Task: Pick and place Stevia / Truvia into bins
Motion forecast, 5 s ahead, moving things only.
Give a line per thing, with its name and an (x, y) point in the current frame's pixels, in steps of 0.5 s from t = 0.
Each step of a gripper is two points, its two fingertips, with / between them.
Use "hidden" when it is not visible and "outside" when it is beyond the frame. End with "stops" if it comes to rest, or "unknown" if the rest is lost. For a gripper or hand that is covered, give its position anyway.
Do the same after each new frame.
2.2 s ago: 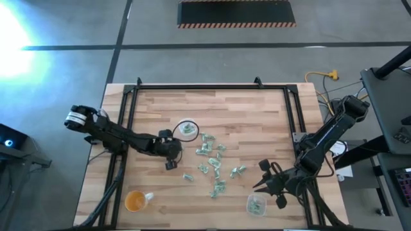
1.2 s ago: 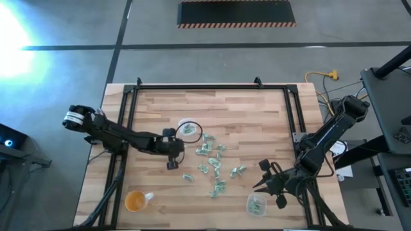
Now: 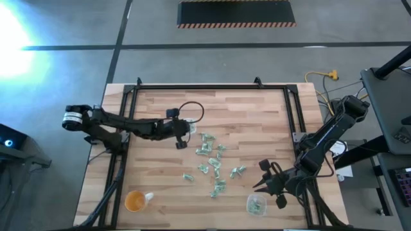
green sweetener packet: (241, 169) (241, 169) (241, 169) (241, 169) (241, 169) (241, 169) (242, 169) (243, 168) (245, 171) (250, 179) (254, 188)
robot's right gripper: (254, 190)/(253, 188) (254, 190)/(253, 188) (247, 174)/(247, 171) (244, 167)/(243, 163) (245, 167)/(244, 160) (243, 166)/(242, 160) (242, 169)/(241, 164) (242, 168)/(242, 165) (243, 166)/(243, 166) (244, 168)/(244, 168) (255, 188)/(255, 188)

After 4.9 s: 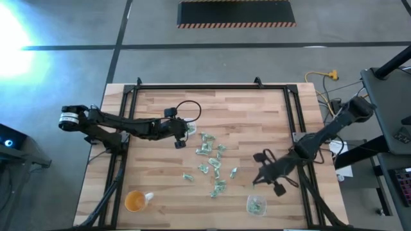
green sweetener packet: (254, 185) (255, 200) (255, 205) stops
robot's left gripper: (187, 123)/(189, 127) (187, 123)/(189, 127) (187, 123)/(188, 127) (187, 123)/(188, 128) (189, 130)/(190, 134) (190, 145)/(190, 150) (189, 166)/(188, 171) (192, 175)/(190, 180) (190, 175)/(189, 179) (189, 175)/(188, 178) (191, 172)/(191, 172)
robot's right gripper: (253, 184)/(253, 184) (256, 200)/(256, 200) (255, 208)/(255, 208) (255, 208)/(254, 206) (257, 205)/(254, 201) (252, 191)/(251, 189) (251, 189)/(250, 187) stops

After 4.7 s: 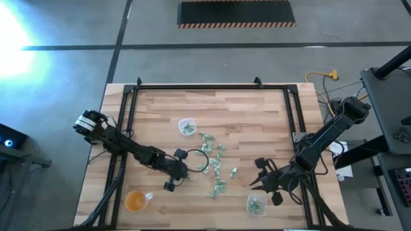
green sweetener packet: (188, 177) hidden (193, 143) (191, 128) stops
robot's left gripper: (188, 176)/(188, 176) (193, 162)/(193, 162) (193, 139)/(193, 139) (189, 125)/(189, 125) (188, 125)/(189, 125) (187, 124)/(187, 124) (185, 122)/(186, 125) stops
robot's right gripper: (251, 188)/(250, 186) (251, 188)/(250, 186) (251, 188)/(250, 186) (251, 188)/(250, 186) (251, 188)/(250, 186) (251, 188)/(250, 186) (251, 188)/(250, 186) (243, 174)/(243, 171) (236, 170)/(235, 167) (236, 175)/(234, 169) (235, 171)/(233, 167)

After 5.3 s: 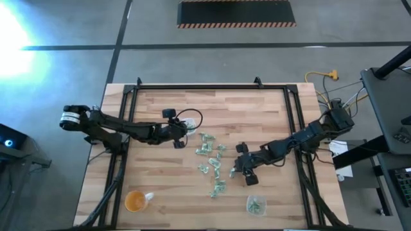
green sweetener packet: (232, 173) (232, 173) (232, 173) (232, 173) (232, 173) (230, 173) (230, 173) (236, 180) (243, 191) (252, 207) (252, 207)
robot's right gripper: (235, 170)/(234, 168) (233, 171)/(232, 168) (234, 172)/(232, 167) (233, 172)/(232, 167) (233, 173)/(231, 167) (230, 175)/(229, 170) (230, 173)/(230, 172) (232, 172)/(232, 171) (245, 193)/(245, 192) (255, 207)/(254, 207) (255, 207)/(254, 206)

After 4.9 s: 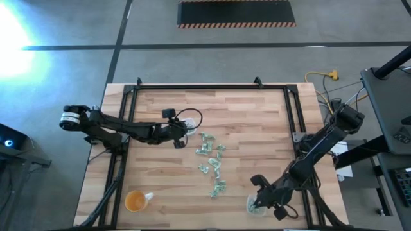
robot's left gripper: (185, 121)/(186, 125) (185, 121)/(186, 125) (192, 129)/(193, 133) (197, 154)/(196, 158) (204, 164)/(202, 169) (209, 168)/(208, 172) (207, 166)/(205, 173) (206, 168)/(204, 172) (207, 169)/(207, 169) (205, 141)/(205, 141) (192, 125)/(192, 126)
robot's right gripper: (255, 207)/(254, 206) (256, 208)/(253, 205) (252, 200)/(250, 197) (249, 186)/(248, 183) stops

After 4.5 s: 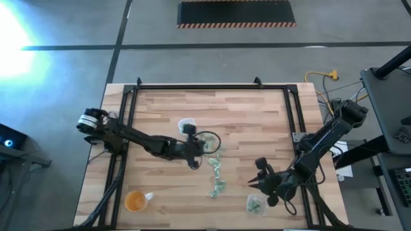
green sweetener packet: (221, 148) (221, 148) (221, 148) (221, 148) (221, 148) (221, 148) (221, 148) (221, 148) (221, 148) (227, 156) (235, 165)
robot's left gripper: (205, 141)/(205, 141) (192, 125)/(192, 126) (190, 124)/(190, 124) stops
robot's right gripper: (249, 185)/(248, 182) (248, 184)/(248, 182) (248, 184)/(248, 182) (248, 183)/(248, 181) (236, 158)/(236, 156) (230, 150)/(229, 147) (225, 150)/(225, 143) (224, 151)/(224, 145) (225, 150)/(225, 146) (225, 148)/(225, 148) (230, 154)/(230, 154)

